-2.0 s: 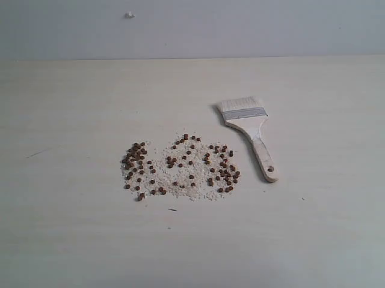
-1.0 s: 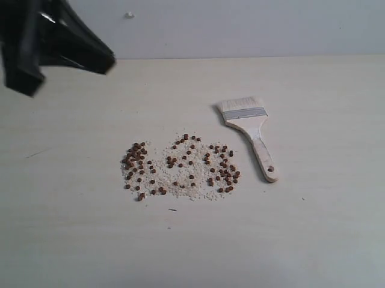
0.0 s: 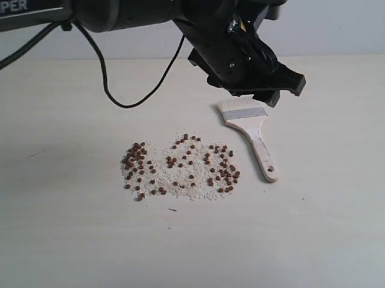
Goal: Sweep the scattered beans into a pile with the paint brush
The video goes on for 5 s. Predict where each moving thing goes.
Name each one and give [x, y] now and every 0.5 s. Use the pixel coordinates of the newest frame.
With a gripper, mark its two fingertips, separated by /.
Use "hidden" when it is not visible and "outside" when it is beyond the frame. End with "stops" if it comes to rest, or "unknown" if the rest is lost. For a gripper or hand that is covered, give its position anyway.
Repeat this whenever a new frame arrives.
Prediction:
robot's left gripper: [247, 92]/[280, 103] [228, 110]/[259, 113] [255, 122]/[286, 122] [254, 122]/[283, 116] [259, 122]/[279, 123] [289, 86]/[289, 86] [237, 87]/[237, 87] [161, 62]/[161, 62] [91, 9]/[91, 9] outside outside
robot's right gripper: outside outside outside outside outside outside outside outside outside [373, 77]/[373, 77] [273, 120]/[282, 118]

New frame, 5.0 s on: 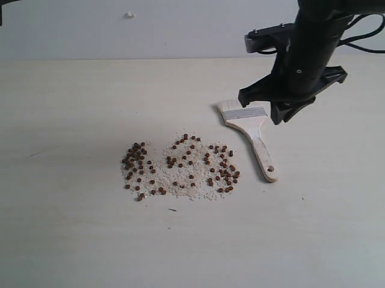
white wooden paint brush: [250, 130] [250, 130] [249, 130] [249, 130] [247, 127] [240, 121] [234, 114] [234, 109] [242, 98] stops
robot's left gripper: outside outside outside outside outside outside [119, 47]/[141, 101] [176, 62]/[185, 105] [206, 60]/[206, 106] [223, 65]/[215, 110] [234, 76]/[228, 103]
robot's right gripper: [273, 120]/[282, 118] [249, 146]/[268, 141] [242, 139]/[261, 135] [243, 143]/[262, 141] [246, 143]/[261, 141] [251, 129]/[265, 125] [251, 118]/[265, 113] [235, 120]/[248, 117] [242, 106]/[253, 106] stops

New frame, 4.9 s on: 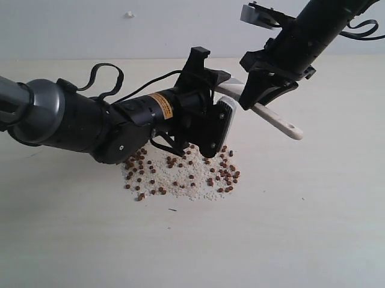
white wooden paint brush: [243, 98] [243, 96] [242, 94] [156, 82] [126, 60] [156, 81] [149, 75] [142, 68] [137, 63] [149, 62] [160, 61]
robot's left gripper: [233, 76]/[225, 110] [234, 70]/[230, 88] [229, 84]/[226, 92] [134, 88]/[137, 95] [115, 66]/[121, 72] [154, 80]/[157, 84] [99, 58]/[100, 60] [136, 72]/[137, 74] [137, 68]/[138, 71] [150, 67]/[152, 70] [165, 68]/[166, 71]
robot's right gripper: [242, 105]/[254, 106] [241, 105]/[253, 105] [241, 100]/[253, 100] [261, 11]/[291, 2] [260, 8]/[293, 10] [282, 89]/[316, 75] [167, 53]/[188, 38] [145, 25]/outside [171, 11]/outside outside outside

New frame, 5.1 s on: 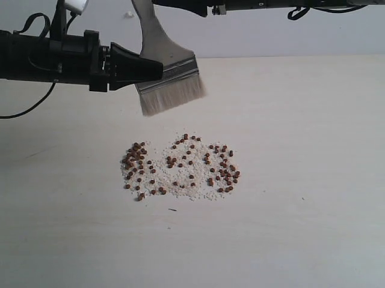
white wooden paint brush: [162, 61] [161, 67] [166, 70] [173, 69] [180, 69] [226, 46] [276, 21] [284, 15] [273, 15] [274, 19] [306, 25]
robot's left gripper: [166, 68]/[167, 71] [163, 74]/[164, 78] [166, 76]/[167, 79] [171, 78]/[172, 82] [167, 62]/[170, 71] [133, 48]/[134, 49] [75, 37]/[76, 37] outside outside stops
robot's right gripper: outside outside [135, 1]/outside [139, 7]/[142, 6] [141, 9]/[143, 8] outside outside outside outside outside outside

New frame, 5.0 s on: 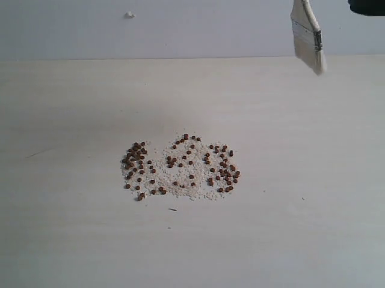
white wooden paint brush: [306, 25] [292, 55] [294, 52] [321, 47] [321, 58] [314, 74] [310, 88] [316, 91] [307, 109] [276, 139] [239, 138]
robot's right gripper: outside outside outside outside [291, 21]/[297, 17] [294, 39]/[300, 37] [303, 44]/[309, 42] [316, 26]/[323, 26] [298, 61]/[306, 59] [259, 93]/[267, 91] [224, 93]/[230, 91]

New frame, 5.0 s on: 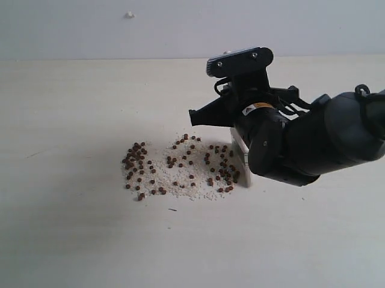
white wooden paint brush: [239, 138] hidden hidden hidden [188, 94] [189, 99] [184, 117] [188, 108] hidden hidden [208, 177]
brown beans and white grains: [180, 169] [175, 170] [171, 170] [170, 171] [169, 171] [169, 171] [169, 171] [169, 171] [169, 172] [169, 172] [165, 172]
robot's right gripper: [224, 93]/[230, 91] [187, 88]/[194, 87] [228, 57]/[235, 54] [178, 89]/[183, 85] [159, 82]/[164, 78] [160, 62]/[165, 57] [146, 102]/[150, 96] [132, 102]/[136, 96] [254, 54]/[260, 50] [246, 116]/[253, 113] [199, 114]/[206, 113]

